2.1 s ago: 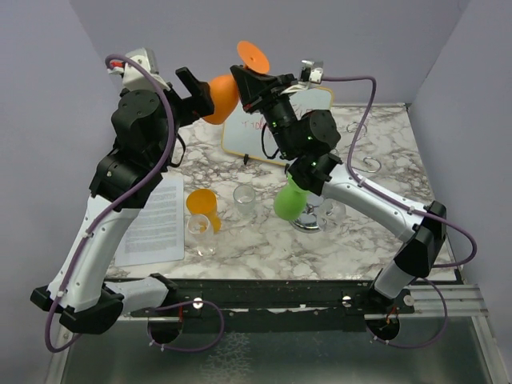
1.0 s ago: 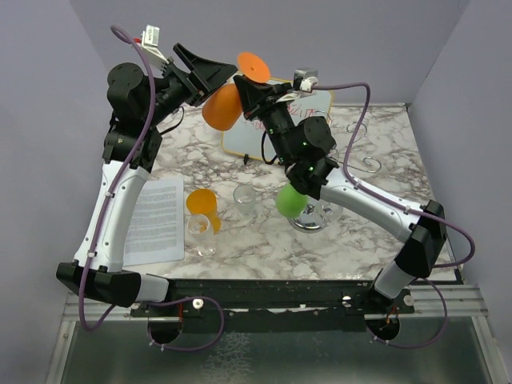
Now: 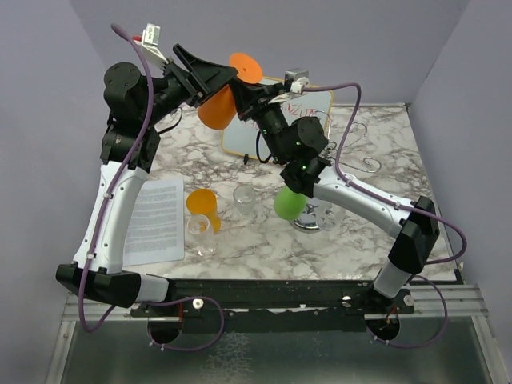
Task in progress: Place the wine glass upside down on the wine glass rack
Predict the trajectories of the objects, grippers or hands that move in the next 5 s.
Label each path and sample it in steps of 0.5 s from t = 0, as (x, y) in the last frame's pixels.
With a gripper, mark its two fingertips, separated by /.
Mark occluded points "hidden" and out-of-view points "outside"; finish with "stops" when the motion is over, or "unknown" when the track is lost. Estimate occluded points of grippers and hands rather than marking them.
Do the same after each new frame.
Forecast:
orange wine glass: (227, 94) (229, 94) (223, 97) (217, 95) (208, 80) (212, 87) (234, 127) (255, 154) (275, 162) (288, 155) (287, 148)
robot's left gripper: (227, 77)/(235, 68) (216, 67)/(227, 58) (213, 68)/(227, 59) (229, 74)/(231, 72) (218, 64)/(218, 64) (209, 69)/(209, 69) (240, 127)/(240, 127) (264, 153)/(264, 153) (280, 150)/(280, 150) (292, 143)/(292, 143) (288, 126)/(288, 126)
robot's right gripper: (231, 77)/(232, 76) (234, 77)/(235, 76) (227, 80)/(228, 80) (218, 82)/(219, 82) (208, 94)/(225, 82) (241, 101)/(257, 88) (313, 120)/(328, 116) (338, 124)/(351, 124) (347, 130)/(360, 131) (366, 129)/(377, 131) (366, 130)/(377, 132)

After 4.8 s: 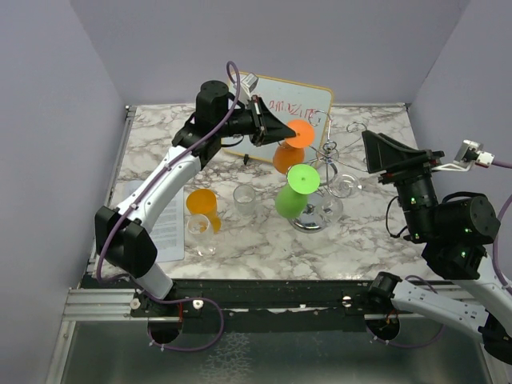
orange wine glass: (292, 149) (280, 148) (275, 152) (282, 159) stops
yellow wine glass: (203, 210) (203, 210) (203, 210) (203, 210) (203, 210) (203, 210) (203, 209) (201, 208) (199, 163) (192, 118) (202, 90)
robot's left gripper: (295, 133)/(295, 133) (282, 130)/(282, 130) (277, 136)/(277, 136) (273, 146)/(278, 140) (248, 152)/(262, 148) (204, 180)/(222, 180) (204, 198)/(222, 198) (214, 199)/(217, 199) (211, 177)/(211, 177) (197, 121)/(197, 121) (204, 104)/(204, 104)
robot's right gripper: (365, 130)/(377, 132) (365, 130)/(377, 133) (362, 131)/(374, 133) (359, 132)/(371, 134) (358, 139)/(370, 142) (354, 143)/(366, 146) (348, 144)/(361, 147) (346, 143)/(360, 146) (345, 139)/(359, 142) (311, 127)/(329, 130) (271, 107)/(283, 111)

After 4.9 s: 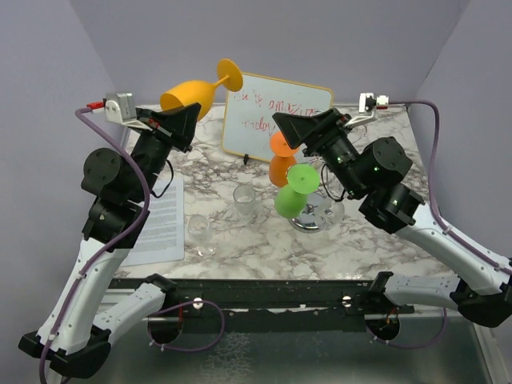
yellow wine glass: (198, 91) (218, 86) (223, 85) (226, 86) (238, 86) (252, 75) (249, 73) (243, 74) (239, 74) (259, 85) (276, 101)
robot's left gripper: (198, 103)/(198, 103) (210, 100)/(210, 100) (213, 100)/(213, 100) (216, 105)/(216, 105) (203, 111)/(220, 115) (210, 109)/(222, 106) (244, 89)/(249, 81) (245, 96)/(245, 96) (245, 73)/(245, 73) (268, 82)/(268, 82) (288, 100)/(288, 100)
robot's right gripper: (276, 114)/(290, 117) (248, 86)/(255, 93) (252, 72)/(253, 82) (244, 71)/(244, 73) (253, 67)/(254, 67) (261, 58)/(262, 58) (240, 83)/(240, 82) (235, 97)/(240, 90) (250, 127)/(269, 101) (306, 130)/(323, 117) (337, 148)/(350, 144)

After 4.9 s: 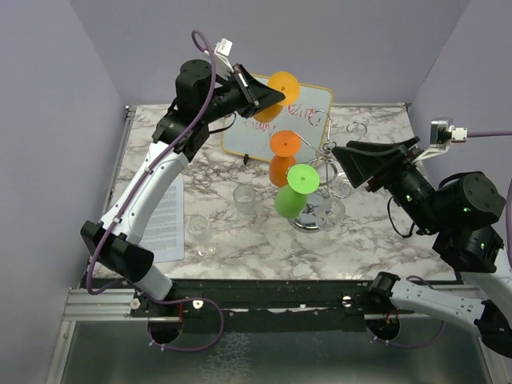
yellow wine glass: (274, 98) (284, 112) (294, 125) (306, 129) (312, 131) (311, 127) (309, 124) (310, 129) (312, 134) stops
robot's left gripper: (282, 94)/(282, 94) (296, 114)/(296, 114) (303, 121)/(303, 121) (313, 121)/(313, 121) (322, 123)/(322, 123) (329, 111)/(329, 111) (316, 113)/(316, 113) (297, 112)/(305, 106) (248, 120)/(265, 113) (193, 174)/(217, 172) (183, 214)/(197, 213)
robot's right gripper: (334, 146)/(347, 141) (346, 150)/(360, 146) (358, 144)/(370, 144) (360, 145)/(370, 148) (359, 145)/(368, 148) (354, 144)/(363, 148) (353, 145)/(363, 148) (351, 146)/(361, 149) (338, 148)/(352, 151) (343, 147)/(359, 150) (333, 148)/(350, 151)

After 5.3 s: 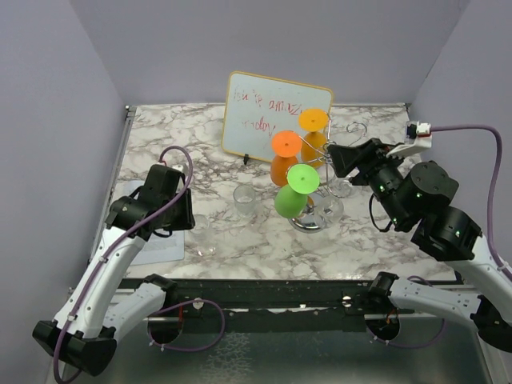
clear wine glass: (202, 234) (202, 233) (210, 220) (186, 161) (178, 118) (182, 110) (190, 110) (186, 106) (197, 105) (210, 122) (218, 125)
robot's left gripper: (186, 223)/(194, 223) (191, 224)/(193, 224) (192, 213)/(192, 213) (165, 166)/(165, 166) (156, 133)/(156, 133) (160, 128)/(160, 128) (167, 127)/(167, 127) (167, 129)/(167, 129) (153, 148)/(170, 142) (143, 134)/(164, 135) (202, 116)/(213, 111)
robot's right gripper: (332, 145)/(349, 147) (311, 143)/(330, 143) (285, 137)/(301, 135) (239, 117)/(252, 117) (210, 102)/(220, 109) (201, 94)/(206, 104) (197, 94)/(199, 99) (192, 91)/(192, 91) (203, 89)/(203, 89) (209, 111)/(210, 111) (214, 123)/(214, 122)

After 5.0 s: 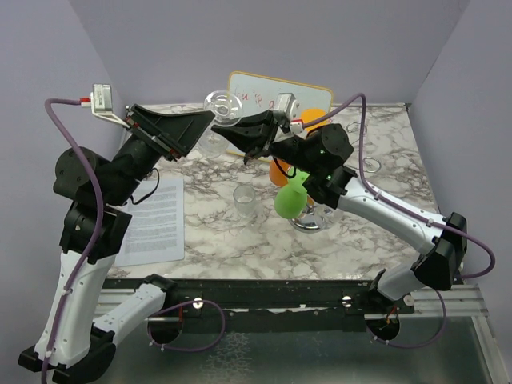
clear wine glass: (218, 125) (218, 130) (215, 135) (201, 134) (198, 138) (195, 142) (201, 126) (240, 83) (304, 70) (338, 86) (345, 105)
robot's left gripper: (202, 116)/(213, 111) (208, 115)/(212, 112) (213, 117)/(213, 117) (198, 117)/(198, 117) (194, 121)/(194, 121) (195, 122)/(195, 122) (183, 126)/(197, 124) (178, 128)/(196, 126) (195, 138)/(214, 134) (207, 149)/(225, 145) (209, 153)/(227, 149)
robot's right gripper: (214, 123)/(214, 123) (212, 131)/(213, 130) (210, 137)/(210, 136) (207, 160)/(210, 134) (210, 154)/(212, 140) (203, 130)/(205, 129) (203, 127)/(204, 127) (242, 75)/(243, 75) (314, 53)/(314, 54) (345, 75)/(345, 76) (347, 91)/(347, 91)

